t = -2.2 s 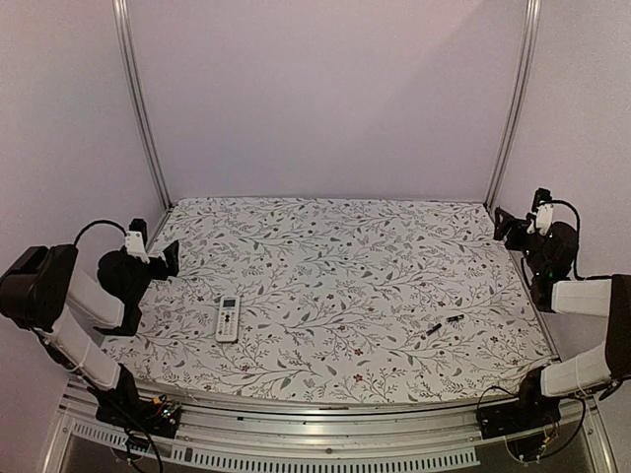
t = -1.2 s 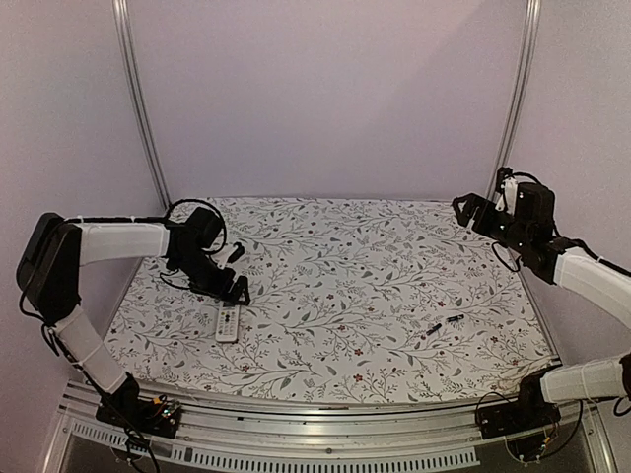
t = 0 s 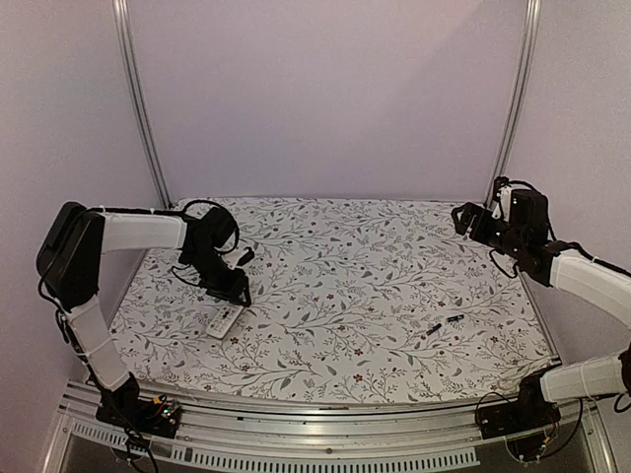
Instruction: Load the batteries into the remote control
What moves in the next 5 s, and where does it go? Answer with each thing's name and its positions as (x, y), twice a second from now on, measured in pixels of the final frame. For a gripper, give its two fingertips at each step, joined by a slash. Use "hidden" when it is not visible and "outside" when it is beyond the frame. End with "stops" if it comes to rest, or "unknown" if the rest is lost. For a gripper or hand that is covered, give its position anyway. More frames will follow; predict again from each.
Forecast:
white remote control: (226, 318) (246, 205) (239, 159) (252, 164) (252, 169) (265, 169) (281, 167) (271, 169) (273, 183) (275, 194) (275, 203)
small grey battery cover: hidden hidden hidden hidden hidden hidden hidden hidden (277, 205) (278, 216) (276, 227)
robot's left gripper: (234, 301)/(247, 304) (249, 153)/(260, 156) (253, 126)/(258, 135) (262, 124)/(263, 136) (260, 128)/(263, 148) (241, 123)/(257, 151) (263, 135)/(285, 148) (274, 137)/(279, 139) (283, 157)/(286, 161) (287, 166)/(287, 171) (289, 169)/(287, 183)
robot's right gripper: (452, 212)/(481, 223) (369, 182)/(387, 167) (259, 187)/(264, 153) (243, 188)/(242, 169) (240, 196)/(239, 179) (273, 166)/(296, 158) (269, 175)/(293, 166) (254, 181)/(277, 170) (281, 225)/(308, 177) (273, 222)/(284, 187) (272, 202)/(274, 195)

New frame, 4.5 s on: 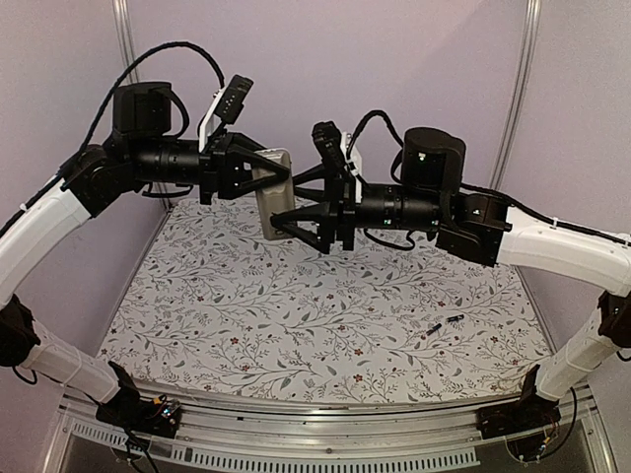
white remote control: (275, 194) (278, 207) (324, 282) (321, 276) (315, 220) (309, 216) (305, 240) (304, 269) (299, 273) (299, 263) (294, 242)
small grey battery cover: (278, 217) (279, 231) (326, 298) (321, 292) (312, 241) (308, 239) (308, 260) (312, 284) (308, 288) (309, 276) (306, 257)
robot's left gripper: (287, 167)/(287, 172) (289, 166)/(287, 184) (237, 143)/(264, 160) (244, 211)/(255, 240) (277, 250)/(266, 284) (291, 248)/(281, 287) (284, 217)/(273, 263) (276, 203)/(273, 243) (291, 244)/(286, 272) (291, 256)/(290, 264) (274, 207)/(273, 214)
robot's right gripper: (272, 221)/(282, 188) (273, 202)/(275, 196) (319, 278)/(323, 277) (315, 265)/(318, 265) (316, 210)/(316, 209) (310, 207)/(308, 204) (299, 243)/(301, 237) (300, 270)/(301, 262) (294, 277)/(295, 268) (295, 281)/(297, 262) (321, 279)/(329, 239)

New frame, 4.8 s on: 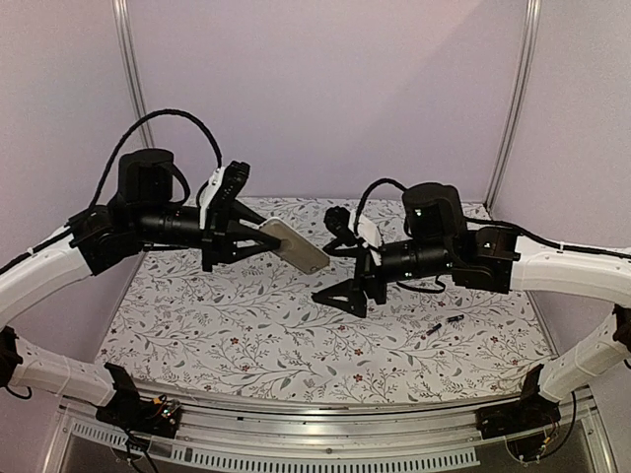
white remote control: (294, 245) (295, 239) (297, 235) (297, 248) (287, 263) (283, 251) (282, 227) (285, 226) (291, 239) (292, 255) (291, 265)
small grey battery cover: (305, 259) (307, 254) (310, 250) (312, 257) (303, 268) (303, 254) (299, 225) (300, 222) (303, 236) (300, 251) (298, 261)
robot's left gripper: (279, 232)/(279, 240) (276, 208)/(275, 215) (267, 205)/(267, 247) (261, 208)/(261, 260) (277, 255)/(274, 280) (275, 257)/(275, 267) (276, 239)/(275, 248) (279, 239)/(278, 248) (281, 236)/(279, 268) (280, 260)/(279, 294) (284, 276)/(283, 292)
robot's right gripper: (313, 298)/(323, 252) (317, 262)/(318, 243) (319, 262)/(320, 255) (319, 277)/(321, 269) (313, 278)/(313, 270) (314, 298)/(321, 247) (324, 243)/(327, 208) (314, 241)/(313, 215) (311, 231)/(311, 225) (311, 250)/(311, 243) (308, 260)/(307, 253)

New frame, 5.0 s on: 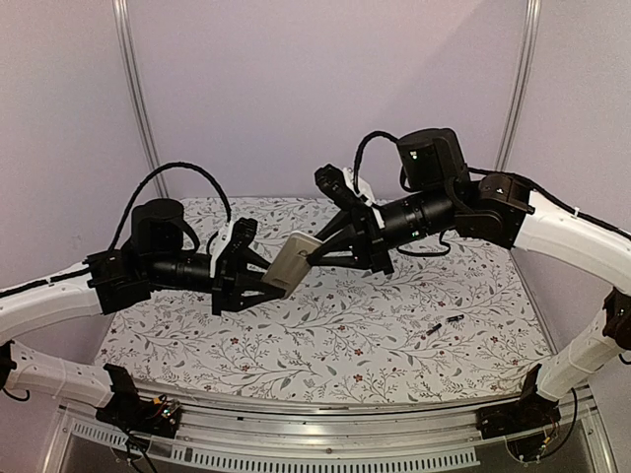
white remote control: (291, 265) (292, 260) (289, 234) (288, 224) (288, 227) (287, 230) (286, 233) (291, 243) (298, 257) stops
small grey battery cover: (298, 261) (299, 254) (296, 225) (294, 212) (293, 215) (292, 218) (291, 222) (296, 231) (304, 246) stops
robot's left gripper: (284, 276)/(284, 293) (286, 284)/(285, 291) (284, 246)/(287, 253) (283, 243)/(287, 249) (286, 251)/(289, 256) (284, 251)/(288, 256) (281, 252)/(286, 258) (288, 265)/(291, 269) (295, 278)/(298, 281) (296, 281)/(299, 285) (293, 274)/(297, 278)
robot's right gripper: (308, 260)/(307, 252) (308, 265)/(306, 240) (324, 258)/(343, 207) (291, 246)/(307, 201) (282, 245)/(297, 203) (286, 242)/(301, 205) (287, 237)/(299, 210) (297, 228)/(301, 220) (310, 238)/(310, 238) (310, 250)/(310, 250) (310, 278)/(315, 261)

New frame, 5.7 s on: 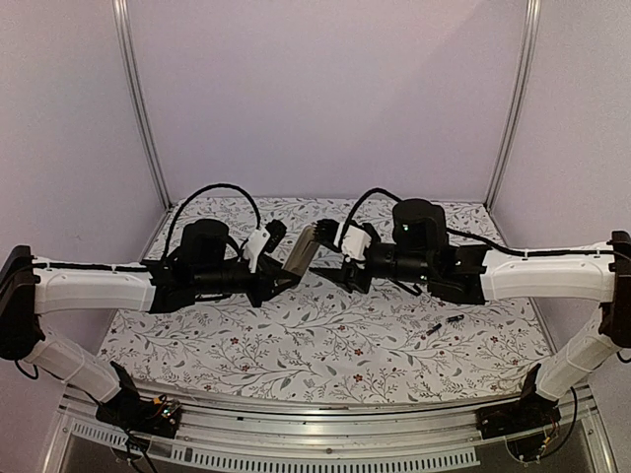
white remote control: (300, 255) (298, 255) (297, 257) (295, 255) (291, 250) (286, 253) (286, 269) (293, 278) (304, 289) (307, 325) (308, 338)
small grey battery cover: (307, 243) (305, 243) (305, 247) (307, 248) hidden (355, 312) stops
robot's left gripper: (293, 273)/(297, 277) (293, 273)/(297, 277) (291, 274)/(295, 278) (286, 271)/(291, 275) (287, 268)/(292, 272) (279, 268)/(282, 271) (283, 290)/(284, 294) (286, 298)/(286, 303) (273, 276)/(282, 302) (248, 271)/(264, 284) (247, 274)/(264, 287)
robot's right gripper: (311, 270)/(321, 237) (305, 269)/(314, 238) (308, 262)/(313, 245) (317, 275)/(321, 264) (330, 296)/(336, 280) (330, 295)/(351, 265) (296, 260)/(306, 226) (289, 267)/(289, 263) (303, 273)/(304, 268) (304, 314)/(305, 313) (308, 320)/(313, 319)

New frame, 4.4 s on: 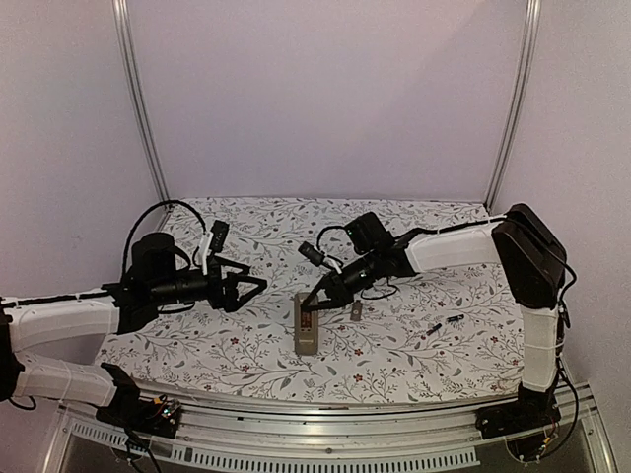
white remote control: (307, 323) (308, 338) stops
black battery: (434, 329) (434, 329) (434, 329) (434, 329) (434, 329) (434, 329) (434, 329) (434, 329) (419, 316) (400, 299) (382, 282)
robot's left gripper: (248, 269)/(265, 283) (247, 274)/(264, 287) (247, 275)/(265, 287) (244, 282)/(261, 296) (230, 286)/(249, 300) (227, 282)/(246, 295) (226, 281)/(246, 294) (226, 281)/(246, 294) (224, 283)/(244, 290) (272, 298)/(278, 330) (317, 297)/(283, 325)
robot's right gripper: (303, 308)/(304, 307) (307, 320)/(311, 319) (307, 313)/(318, 310) (342, 272)/(356, 253) (415, 324)/(411, 294) (434, 347)/(425, 323) (431, 335)/(426, 322) (434, 335)/(431, 327) (402, 289)/(402, 287) (372, 252)/(374, 251) (369, 270)/(370, 270)

